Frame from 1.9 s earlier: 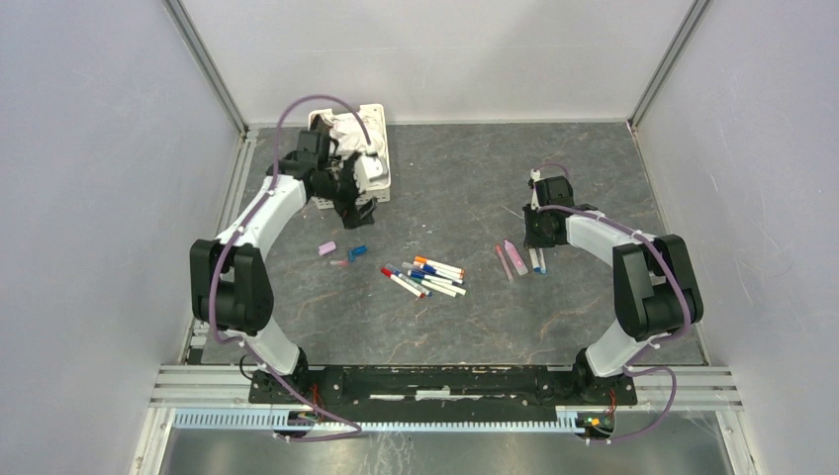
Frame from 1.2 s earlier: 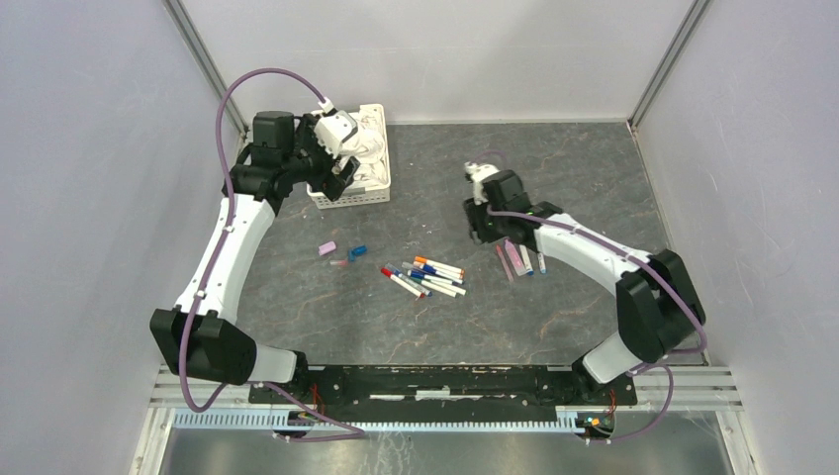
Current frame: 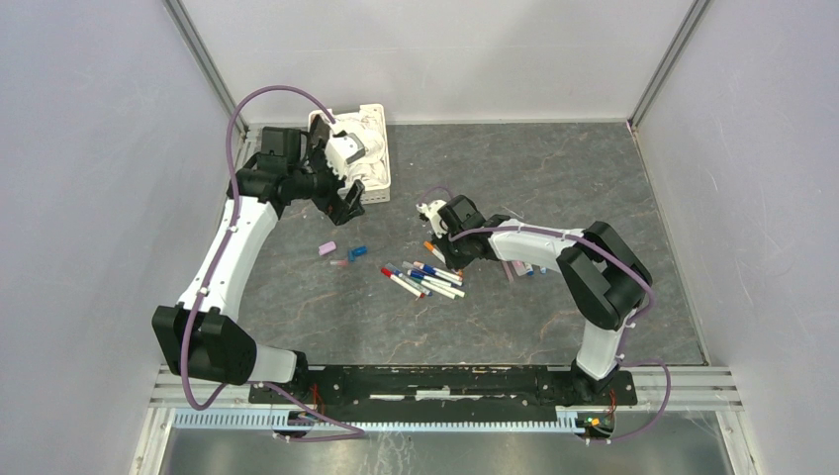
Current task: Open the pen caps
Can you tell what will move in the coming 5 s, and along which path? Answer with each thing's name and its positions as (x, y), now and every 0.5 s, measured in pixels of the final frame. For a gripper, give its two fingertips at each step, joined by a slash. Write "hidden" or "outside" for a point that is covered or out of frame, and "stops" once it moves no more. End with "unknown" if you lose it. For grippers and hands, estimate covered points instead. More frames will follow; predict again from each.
white marker with orange tip: (444, 260) (437, 249) (411, 265) (404, 276) (406, 276) hidden (435, 287) (451, 272) (478, 257) (487, 255) (490, 258)
orange cap: (429, 245) (421, 234) (392, 254) hidden hidden hidden hidden hidden hidden hidden (350, 239)
robot's left gripper: (343, 183)/(364, 210) (362, 226)/(366, 259) (380, 248)/(372, 284) (387, 268)/(380, 286) (381, 277)/(381, 278) (385, 277)/(384, 278) (372, 259)/(372, 260) (355, 238)/(355, 239) (353, 229)/(355, 239) (359, 212)/(366, 242) (358, 188)/(368, 221)
robot's right gripper: (451, 263)/(452, 262) (437, 253)/(437, 253) (413, 279)/(413, 279) (404, 282)/(404, 282) (402, 285)/(404, 282) (384, 289)/(387, 286) (397, 286)/(398, 285) (436, 270)/(438, 269) (471, 251)/(473, 250) (478, 249)/(481, 248) (482, 253)/(486, 251)

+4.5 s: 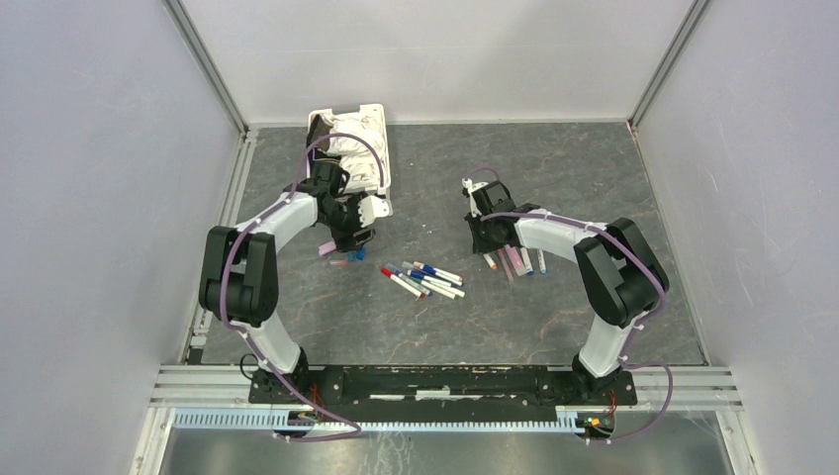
white marker with peach tip: (438, 270) (438, 270) (438, 270) (438, 270) (438, 270) (436, 268) (427, 266) (417, 264) (404, 269) (401, 274) (399, 279)
peach cap: (418, 264) (418, 264) (418, 264) (418, 264) (418, 264) (416, 261) (407, 257) (398, 253) (385, 259) (382, 265) (379, 271)
robot's left gripper: (357, 223)/(362, 249) (359, 191)/(368, 224) (356, 183)/(368, 217) (345, 166)/(364, 199) (344, 171)/(363, 204) (346, 175)/(364, 208) (350, 179)/(367, 211) (360, 217)/(366, 251) (373, 233)/(368, 269) (382, 264)/(377, 279) (383, 273)/(381, 277)
robot's right gripper: (478, 249)/(480, 248) (480, 250)/(484, 249) (483, 257)/(491, 254) (442, 254)/(453, 246) (440, 267)/(447, 261) (437, 264)/(444, 258) (441, 272)/(448, 266) (447, 263)/(447, 263) (415, 275)/(415, 275) (403, 277)/(403, 277) (393, 284)/(396, 280)

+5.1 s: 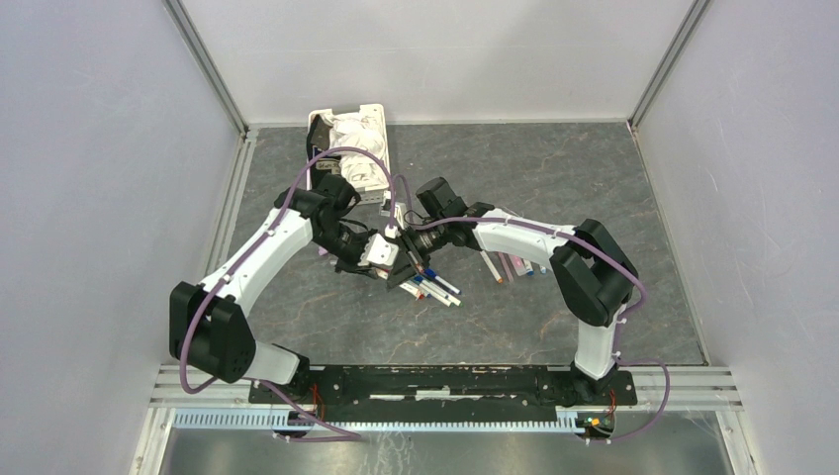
white marker with peach tip: (399, 279) (421, 270) (469, 249) (493, 242) (496, 254) (494, 261) hidden hidden hidden (494, 261) (494, 261)
peach cap: (379, 272) (379, 272) hidden hidden hidden (336, 256) (336, 256) (336, 256) (336, 256) (336, 256) hidden
white marker with blue tip: (442, 281) (442, 281) (442, 281) (442, 281) (442, 281) (442, 281) (442, 281) (442, 280) (443, 277) (444, 273) (425, 270)
blue cap: (429, 272) (429, 272) (429, 272) (429, 272) (429, 272) (429, 272) (429, 272) (429, 271) (430, 269) (433, 262) (414, 260)
robot's left gripper: (380, 273)/(379, 277) (350, 246)/(349, 249) (350, 243)/(350, 246) (350, 241)/(351, 254) (353, 200)/(360, 231) (351, 183)/(362, 216) (344, 166)/(360, 200) (344, 169)/(360, 201) (345, 174)/(360, 206) (357, 199)/(363, 234) (383, 243)/(374, 279)
robot's right gripper: (388, 285)/(389, 285) (403, 286)/(403, 286) (456, 254)/(457, 254) (497, 246)/(498, 246) (492, 252)/(495, 251) (490, 254)/(496, 253) (454, 266)/(466, 259) (444, 280)/(451, 274) (446, 277)/(451, 274) (449, 275)/(449, 275) (409, 260)/(409, 260)

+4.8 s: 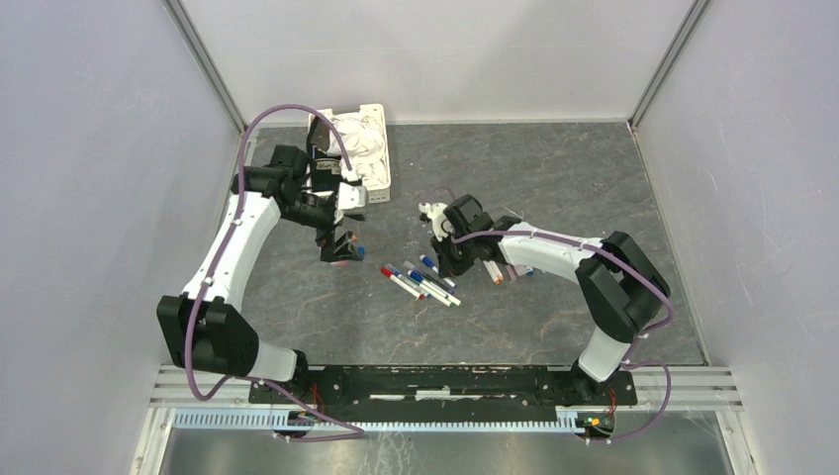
white marker with blue tip: (438, 272) (405, 268) (401, 269) (403, 272) (405, 273) (451, 281) (485, 260) (514, 249) (515, 257) hidden hidden
blue cap: (427, 261) (394, 259) (388, 261) (389, 265) (389, 268) hidden hidden hidden (366, 251) stops
robot's left gripper: (365, 222)/(363, 257) (388, 247)/(378, 281) (395, 256)/(391, 271) (392, 266)/(389, 272) (388, 265)/(386, 271) (364, 233)/(363, 239) (357, 239)/(357, 244) (362, 236)/(362, 247) (364, 209)/(367, 242) (344, 153)/(362, 189) (346, 161)/(365, 195)
robot's right gripper: (441, 274)/(441, 274) (407, 267)/(407, 267) (405, 275)/(405, 275) (401, 275)/(403, 272) (393, 281)/(393, 281) (420, 281)/(420, 281) (476, 258)/(476, 258) (510, 237)/(510, 237) (509, 249)/(513, 248) (504, 249)/(511, 247) (446, 263)/(452, 259)

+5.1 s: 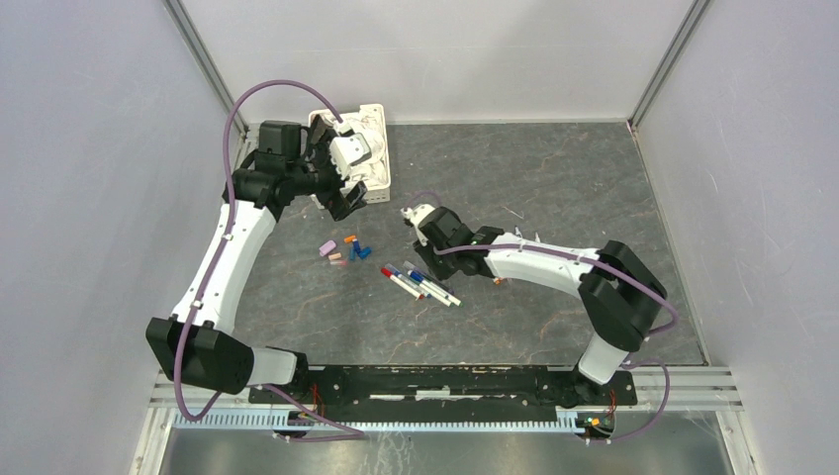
white marker with blue tip: (429, 285) (429, 283) (430, 280) (429, 265) (405, 262) (393, 269) (394, 274) (392, 274) (420, 279) (457, 264) (499, 257)
blue cap: (416, 276) (417, 275) (418, 272) (417, 256) (390, 253) (377, 262) (376, 269) (375, 271) hidden hidden hidden
robot's left gripper: (348, 168)/(366, 201) (349, 178)/(366, 210) (349, 181)/(366, 212) (353, 198)/(365, 232) (376, 240)/(372, 276) (384, 257)/(378, 281) (381, 271)/(381, 273) (379, 273)/(379, 275) (366, 255)/(365, 257) (353, 242)/(353, 244) (360, 240)/(361, 252)
robot's right gripper: (432, 270)/(438, 266) (429, 284)/(433, 280) (431, 279)/(432, 277) (432, 270)/(432, 269) (405, 261)/(406, 260) (392, 270)/(393, 269) (386, 271)/(389, 267) (385, 276)/(385, 276) (401, 277)/(401, 277) (449, 263)/(449, 263) (501, 244)/(501, 244)

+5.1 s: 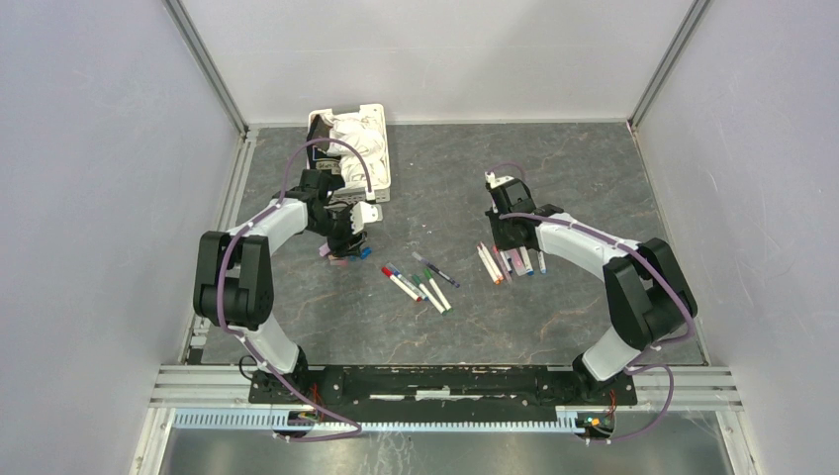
dark purple pen: (438, 272) (438, 272) (438, 272) (438, 272) (439, 269) (443, 265) (405, 269) (404, 274) (401, 273) (409, 276) (432, 284)
translucent pen cap: (418, 256) (418, 256) (418, 256) (418, 256) (418, 255) (424, 248) (384, 255) (381, 261) hidden hidden hidden
robot's left gripper: (360, 238)/(362, 254) (361, 215)/(367, 244) (348, 173)/(364, 202) (338, 165)/(360, 193) (342, 176)/(362, 203) (358, 217)/(366, 248) (372, 235)/(371, 268) (383, 253)/(378, 281) (379, 271)/(379, 273) (380, 272)/(379, 274) (363, 257)/(363, 258)
robot's right gripper: (502, 242)/(502, 242) (501, 246)/(509, 244) (483, 245)/(497, 239) (439, 267)/(448, 260) (440, 272)/(446, 266) (444, 266)/(444, 266) (414, 268)/(414, 268) (403, 272)/(403, 272) (399, 274)/(399, 273) (384, 281)/(385, 280) (399, 286)/(399, 285)

